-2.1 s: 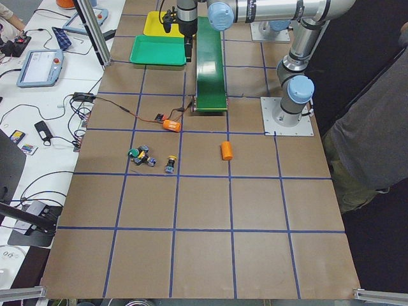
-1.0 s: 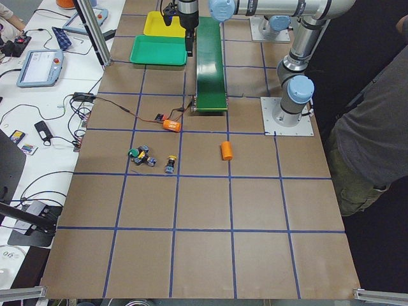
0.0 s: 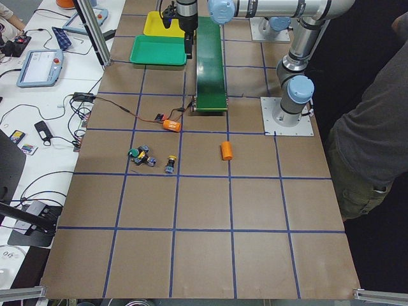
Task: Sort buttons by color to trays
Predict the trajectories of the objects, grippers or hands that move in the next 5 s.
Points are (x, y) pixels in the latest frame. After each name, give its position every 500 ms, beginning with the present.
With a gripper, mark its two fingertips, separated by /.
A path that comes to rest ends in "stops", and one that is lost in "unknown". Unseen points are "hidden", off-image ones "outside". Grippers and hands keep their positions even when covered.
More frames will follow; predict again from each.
orange cylinder with label: (172, 126) (172, 126) (172, 126) (172, 126) (177, 113) (183, 101) (191, 93) (201, 89) (211, 86) hidden hidden
robot's left gripper: (190, 59)/(191, 46) (183, 78)/(186, 64) (166, 113)/(173, 99) (167, 130)/(174, 117) (170, 132)/(176, 121) (177, 117)/(181, 110) (193, 86)/(201, 81) (208, 85)/(216, 81) (210, 88)/(218, 85) (203, 84)/(219, 80) (203, 105)/(219, 98)

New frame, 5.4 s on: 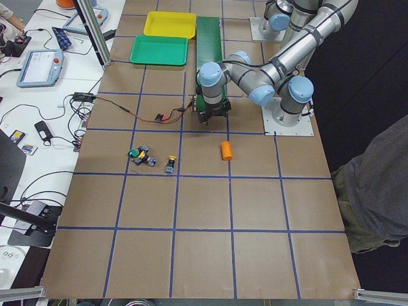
orange cylinder with label: hidden hidden (212, 76) (212, 74) (212, 72) (211, 70) (211, 68) hidden hidden hidden (211, 59)
plain orange cylinder: (226, 150) (226, 150) (227, 151) (228, 151) (228, 149) (222, 129) (214, 98) (212, 94) (210, 91) (209, 89) hidden
robot's left gripper: (208, 124)/(224, 116) (213, 142)/(229, 134) (217, 148)/(233, 140) (220, 150)/(235, 143) (221, 146)/(230, 142) (211, 113)/(220, 112) (211, 90)/(220, 90) (212, 89)/(224, 88) (197, 93)/(214, 91) (180, 121)/(197, 115) (164, 148)/(184, 146)

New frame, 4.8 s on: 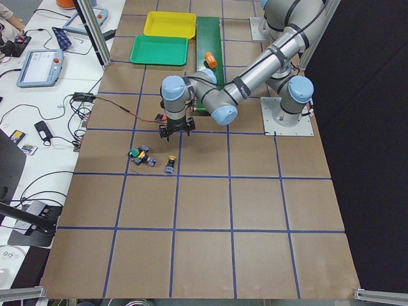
orange cylinder with label: (211, 60) (210, 58) (210, 56) (210, 54) (210, 52) (210, 50) hidden hidden hidden hidden (210, 40)
yellow push button: (171, 164) (171, 164) (171, 164) (170, 164) (176, 153) (192, 125) (199, 112) (207, 98) hidden hidden hidden
robot's left gripper: (169, 140)/(188, 135) (161, 158)/(180, 159) (160, 167)/(178, 169) (164, 169)/(178, 169) (175, 159)/(183, 158) (189, 131)/(198, 129) (203, 107)/(210, 103) (208, 97)/(214, 93) (209, 99)/(216, 95) (199, 101)/(213, 93) (175, 127)/(188, 116)

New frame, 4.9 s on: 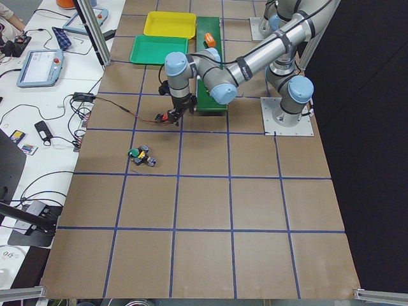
orange cylinder with label: (210, 40) (209, 38) (209, 37) (209, 34) (209, 32) (209, 30) (209, 29) (209, 27) (209, 25) (208, 23) (208, 21)
plain orange cylinder: hidden hidden (209, 57) (209, 56) (209, 53) (208, 51) (208, 50) (208, 48) (208, 46) (208, 43) (208, 41)
yellow push button: hidden hidden (210, 84) (210, 82) (210, 79) (210, 76) (210, 75) (210, 72) (210, 70) (210, 69) hidden
yellow push button: (147, 159) (147, 159) (147, 159) (148, 158) (150, 153) (163, 126) (188, 96) (201, 85) (208, 83) (212, 81) (212, 79)
green push button: (139, 151) (139, 151) (139, 151) (140, 151) (144, 150) (157, 143) stops
robot's left gripper: (179, 124)/(192, 112) (146, 152)/(161, 140) (143, 167)/(157, 154) (145, 167)/(156, 154) (149, 159)/(153, 154) (164, 129)/(166, 124) (191, 96)/(192, 91) (212, 86)/(213, 82) (212, 88)/(214, 80) (189, 94)/(190, 80) (161, 126)/(162, 111)

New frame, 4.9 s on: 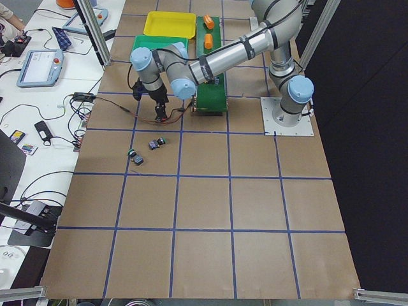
orange cylinder with label: (208, 22) (208, 20) (208, 18) (208, 16) (208, 15) (208, 13) (203, 12) (200, 11) hidden hidden hidden
plain orange cylinder: (208, 41) (208, 39) (208, 37) hidden hidden hidden hidden hidden (208, 25) stops
yellow push button: hidden hidden (209, 61) (209, 59) (209, 57) (209, 55) hidden hidden hidden hidden (208, 45)
yellow push button: (212, 80) (211, 77) (211, 75) (211, 73) (211, 70) (211, 68) hidden hidden hidden hidden (210, 57)
green push button: (157, 143) (157, 143) (157, 143) (166, 131) (183, 108) (201, 85) (208, 81) (210, 82) (210, 84) hidden hidden
robot's left gripper: (163, 122)/(165, 107) (151, 145)/(152, 130) (154, 151)/(154, 137) (158, 146)/(158, 139) (176, 119)/(177, 112) (203, 86)/(203, 80) (209, 83)/(210, 78) (209, 89)/(210, 83) (203, 90)/(206, 78) (178, 104)/(181, 90) (146, 139)/(155, 124)
robot's right gripper: outside outside outside (206, 1)/outside (205, 2)/outside (204, 2)/outside (203, 7)/(212, 0) (200, 18)/(211, 13) (198, 27)/(210, 23) (197, 33)/(210, 28) (195, 39)/(208, 35)

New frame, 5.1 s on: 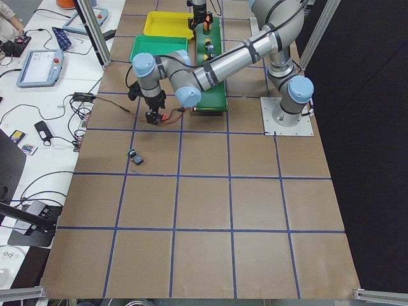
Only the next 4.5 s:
plain orange cylinder: (207, 23) (207, 21) hidden hidden hidden (207, 13) stops
yellow push button: (208, 45) (208, 44) (208, 42) (207, 40) (193, 30) (174, 16) (168, 20) (166, 25) stops
yellow push button: (210, 57) (210, 55) (210, 53) (210, 51) (210, 49) (210, 46) hidden hidden hidden hidden
green push button: (136, 157) (136, 157) (136, 157) (136, 157) (147, 139) (163, 113) (182, 95) (196, 85) (202, 83) (207, 80)
robot's left gripper: (142, 144)/(152, 130) (123, 161)/(138, 148) (131, 164)/(143, 151) (138, 166)/(146, 155) (144, 154)/(148, 147) (166, 120)/(169, 113) (192, 93)/(193, 87) (206, 88)/(205, 82) (211, 83)/(210, 77) (214, 84)/(212, 75)
robot's right gripper: (195, 40)/(208, 36) (198, 43)/(211, 38) (202, 45)/(213, 40) (203, 41)/(208, 39) (191, 27)/(196, 25) (172, 14)/(177, 13) (166, 19)/(175, 16) (181, 19)/(190, 13) (194, 27)/(198, 19) (201, 31)/(202, 22)

